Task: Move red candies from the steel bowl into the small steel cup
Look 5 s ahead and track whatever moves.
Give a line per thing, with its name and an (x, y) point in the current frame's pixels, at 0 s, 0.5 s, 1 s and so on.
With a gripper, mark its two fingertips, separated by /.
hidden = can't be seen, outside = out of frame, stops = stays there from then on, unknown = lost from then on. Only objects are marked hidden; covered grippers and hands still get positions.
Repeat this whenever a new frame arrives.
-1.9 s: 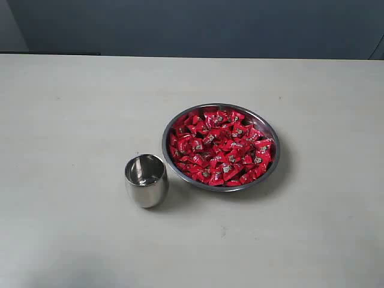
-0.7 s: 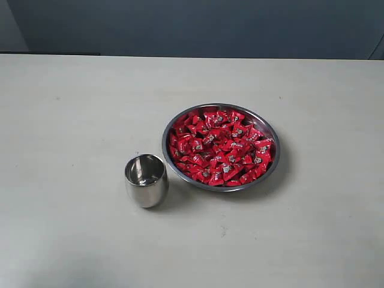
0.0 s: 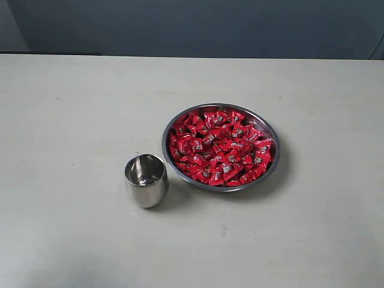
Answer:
red wrapped candy: (243, 146) (243, 146) (243, 146) (243, 146) (243, 146) (243, 146) (243, 146) (243, 146) (245, 148) (248, 147) (247, 128)
robot's right gripper: outside outside outside (311, 47)/(311, 47) (272, 128)/(272, 128) (237, 134)/(238, 134) (230, 129)/(245, 124) (232, 133)/(247, 130) (238, 149)/(252, 145) (246, 150)/(256, 147) (249, 118)/(259, 115)

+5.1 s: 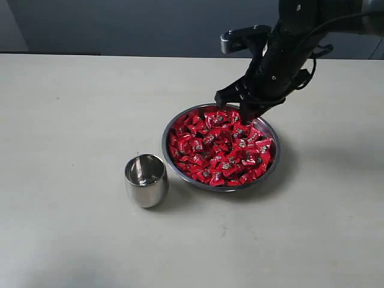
red wrapped candy: (247, 123) hidden hidden (154, 176) (152, 179) stops
robot's right gripper: (241, 120)/(251, 117) (143, 150)/(153, 144) (136, 168)/(145, 161) (132, 174)/(149, 161) (140, 135)/(157, 120) (236, 83)/(255, 72) (238, 114)/(256, 109) (225, 135)/(243, 131) (229, 142)/(246, 137) (229, 156)/(246, 151) (236, 155)/(243, 152)

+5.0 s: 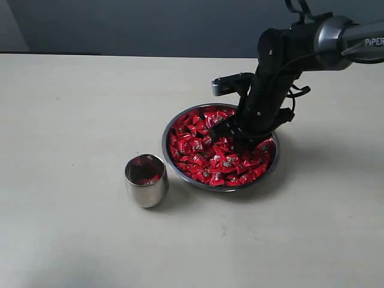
red wrapped candy: (240, 155) (227, 127) (145, 157) (144, 167) (144, 178) (143, 182) stops
robot's right gripper: (236, 155)/(243, 152) (220, 122)/(228, 120) (134, 150)/(143, 146) (132, 161)/(148, 152) (144, 133)/(161, 124) (229, 86)/(246, 81) (220, 146)/(236, 142) (211, 165)/(226, 159) stops

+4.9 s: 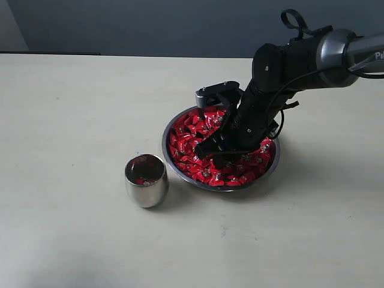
red wrapped candy: (226, 167) (224, 170) (222, 172) (209, 148) (162, 149) (146, 160) (146, 174) (146, 177) stops
robot's right gripper: (214, 167)/(229, 161) (211, 174)/(226, 167) (215, 170)/(222, 167) (209, 146)/(216, 143) (146, 144)/(154, 140) (130, 159)/(138, 155) (127, 167)/(146, 156) (135, 169)/(151, 158) (176, 108)/(193, 99) (230, 126)/(246, 118) (244, 155)/(259, 147)

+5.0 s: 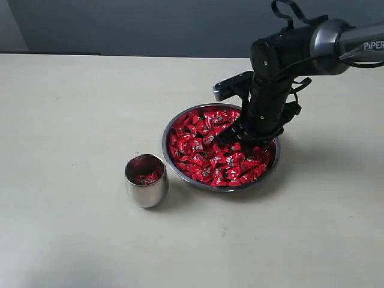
red wrapped candy: (251, 161) (251, 164) (237, 137) (179, 121) (143, 159) (144, 161) (149, 171) (152, 176) stops
robot's right gripper: (244, 155)/(259, 147) (249, 165)/(258, 160) (246, 139)/(256, 134) (171, 116)/(180, 113) (133, 154)/(143, 149) (136, 158)/(146, 153) (133, 161)/(149, 152) (155, 132)/(170, 120) (231, 105)/(247, 98) (228, 139)/(244, 135) (221, 155)/(237, 152)

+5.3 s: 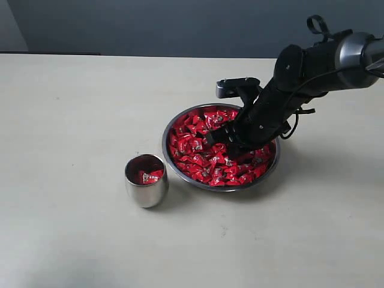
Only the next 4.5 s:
red wrapped candy: (232, 160) (227, 144) (217, 112) (194, 130) (171, 147) (148, 164) (148, 175) stops
robot's right gripper: (229, 156)/(229, 156) (229, 137)/(229, 137) (215, 107)/(215, 107) (153, 142)/(153, 142) (149, 153)/(149, 153) (143, 156)/(144, 155) (141, 152)/(156, 143) (222, 88)/(236, 85) (199, 133)/(212, 129) (212, 147)/(223, 140)

